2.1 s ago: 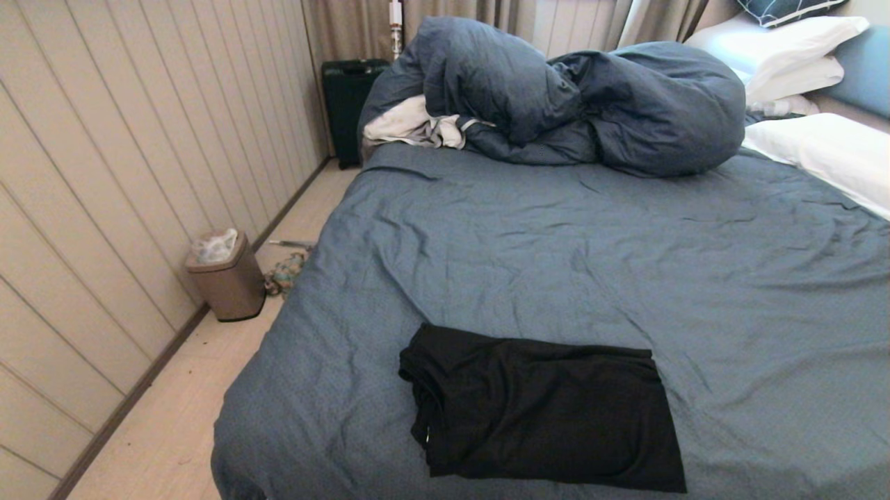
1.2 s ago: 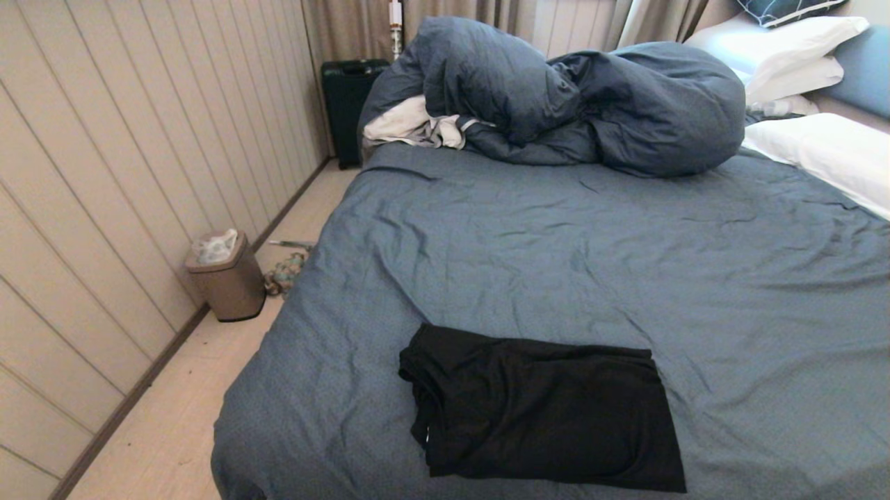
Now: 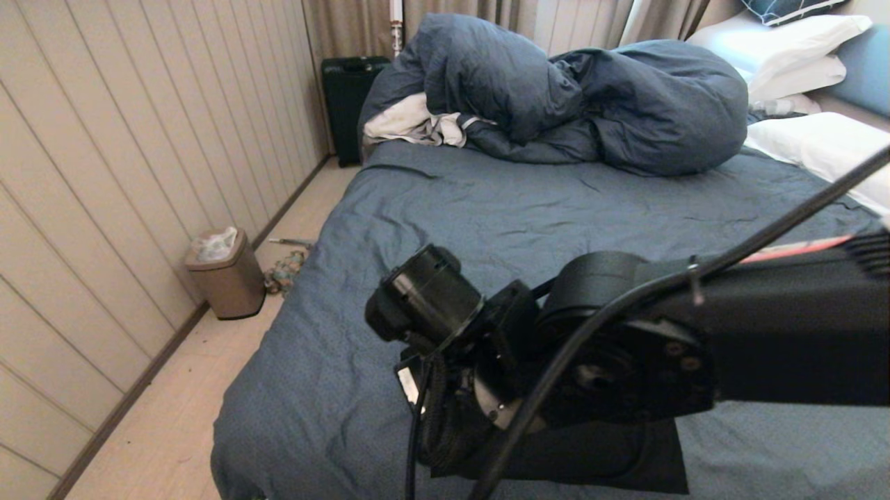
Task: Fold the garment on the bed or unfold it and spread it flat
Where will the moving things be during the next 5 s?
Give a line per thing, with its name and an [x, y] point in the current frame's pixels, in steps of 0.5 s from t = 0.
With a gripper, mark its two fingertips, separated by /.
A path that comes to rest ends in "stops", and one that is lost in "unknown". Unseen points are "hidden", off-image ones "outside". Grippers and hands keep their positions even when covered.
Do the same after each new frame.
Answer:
black T-shirt: [542, 411] [542, 411] [544, 411] [554, 406] [578, 389] [608, 390] [640, 396] [670, 403] [670, 406] stops
robot's right gripper: [424, 374]/[456, 356] [411, 427]/[462, 391] [446, 415]/[477, 393] [476, 378]/[480, 376] [608, 304]/[612, 303] [767, 325]/[773, 325] [832, 336]/[837, 336] [835, 344]/[840, 344] [824, 350]/[875, 356] [860, 318]/[887, 323] [865, 360]/[865, 361]

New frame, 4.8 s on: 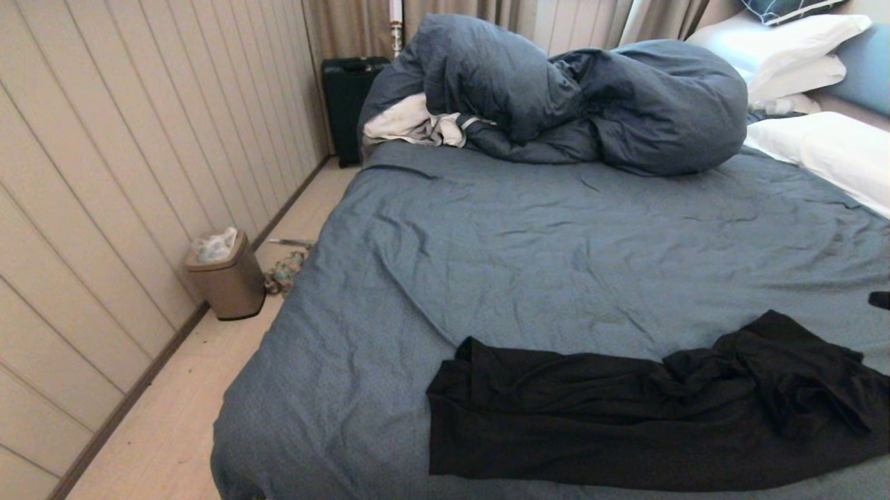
robot's left gripper: outside outside outside outside outside outside outside outside outside [256, 447]/[257, 448] [416, 425]/[446, 439]
robot's right gripper: [871, 304]/[872, 304] outside outside outside outside outside outside outside outside stops

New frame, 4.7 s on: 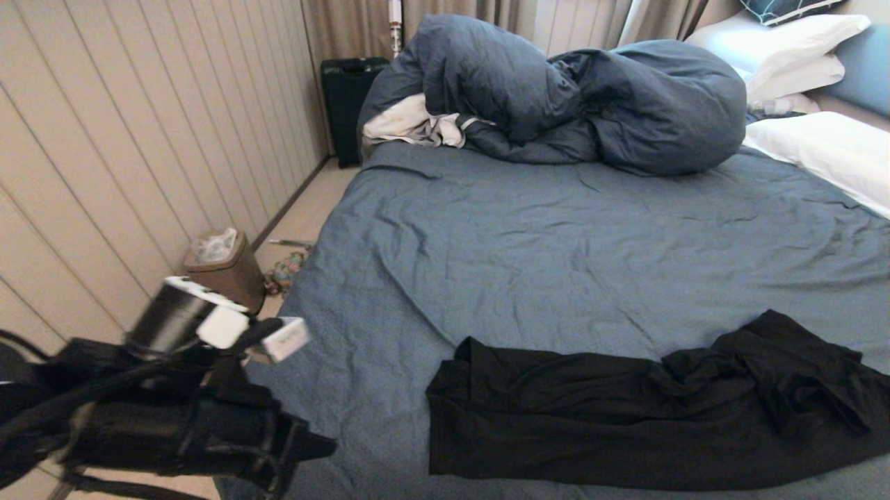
black T-shirt: [670, 411] [670, 411] [670, 411] [668, 409] [617, 404] [549, 397] stops
robot's left gripper: [332, 448]/[333, 449] [428, 409]/[469, 425] [430, 387]/[485, 405] [452, 393]/[454, 394] [382, 360]/[385, 360] [296, 373]/[299, 373] [274, 379]/[300, 379] [235, 375]/[282, 378] [239, 405]/[240, 405] [253, 408]/[255, 408] [254, 405]/[255, 405]
robot's right gripper: outside outside outside outside outside outside outside outside outside [793, 388]/[795, 388] [654, 346]/[656, 346]

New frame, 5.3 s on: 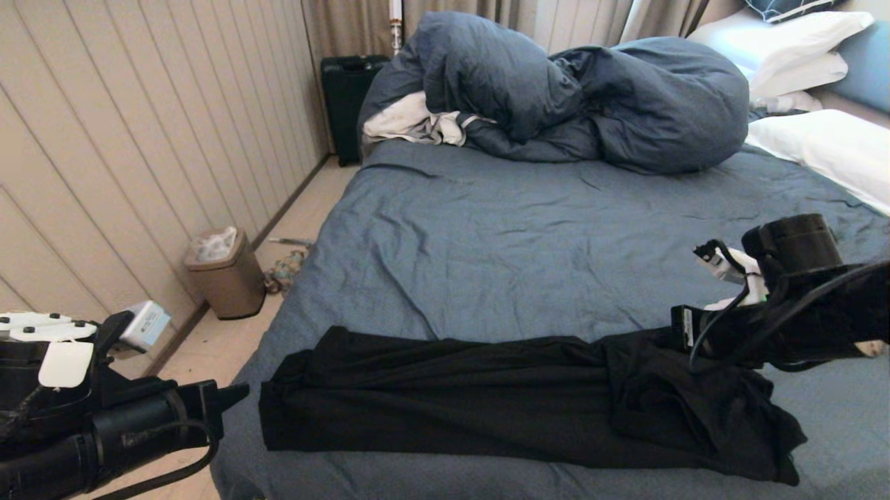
black T-shirt: [542, 399] [542, 399] [542, 399] [542, 399] [542, 399] [543, 398] [549, 393] [554, 388] [556, 385] stops
robot's right gripper: [654, 348]/[656, 348] [630, 355]/[653, 357] [599, 377]/[647, 376] [614, 410]/[676, 406] [638, 410]/[654, 409] [651, 402]/[653, 402] [666, 280]/[669, 281] [669, 232]/[672, 232] [648, 201]/[650, 201] [621, 194]/[623, 194] [603, 205]/[608, 205]

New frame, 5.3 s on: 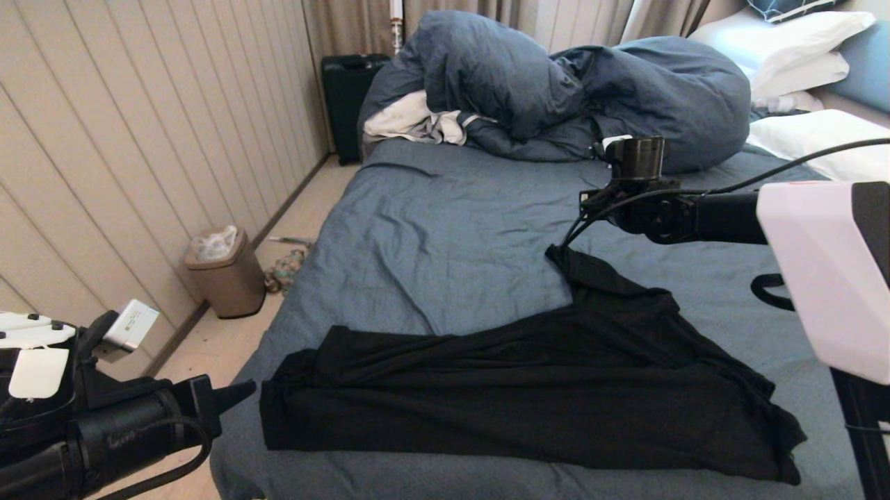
robot's right gripper: [593, 200]/[619, 198] [604, 254]/[607, 254] [611, 292]/[613, 292] [605, 293]/[607, 293] [595, 286]/[596, 286] [609, 244]/[611, 244] [668, 230]/[670, 230] [668, 254]/[670, 254] [709, 354]/[714, 355] [706, 400]/[761, 401] [659, 383]/[724, 388]

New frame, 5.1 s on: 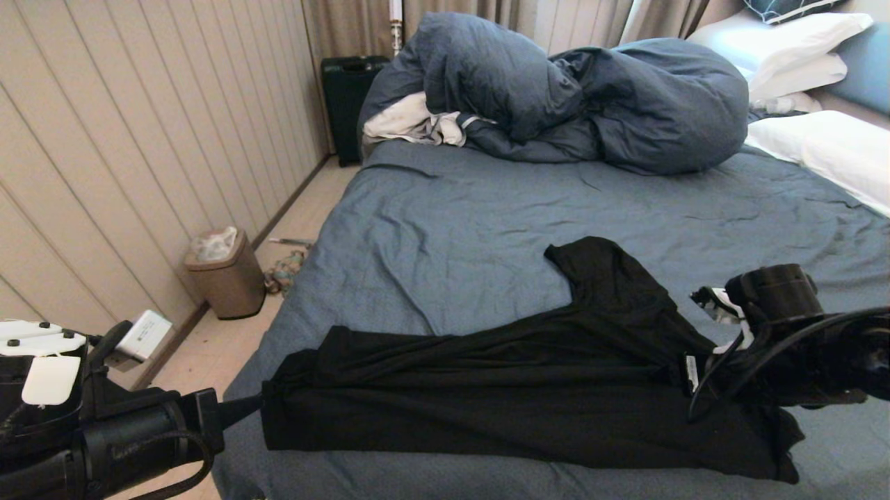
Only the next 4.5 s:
black T-shirt: [559, 381] [558, 381] [562, 383] [570, 398] [571, 401] stops
robot's left gripper: [260, 402]/[261, 402] [261, 404]/[262, 404] [261, 404]/[262, 404] [260, 403]/[261, 403] [260, 403]/[261, 402] [260, 402]/[261, 402] [262, 395]/[263, 395] [348, 410]/[349, 411] [418, 396]/[419, 397] [386, 370]/[418, 379]
robot's right gripper: [656, 383]/[722, 388] [657, 385]/[689, 387] [709, 390]/[713, 390] outside outside outside/[839, 492] [723, 417]/[807, 419] [632, 346]/[699, 359] [606, 382]/[670, 389] [607, 397]/[671, 403]

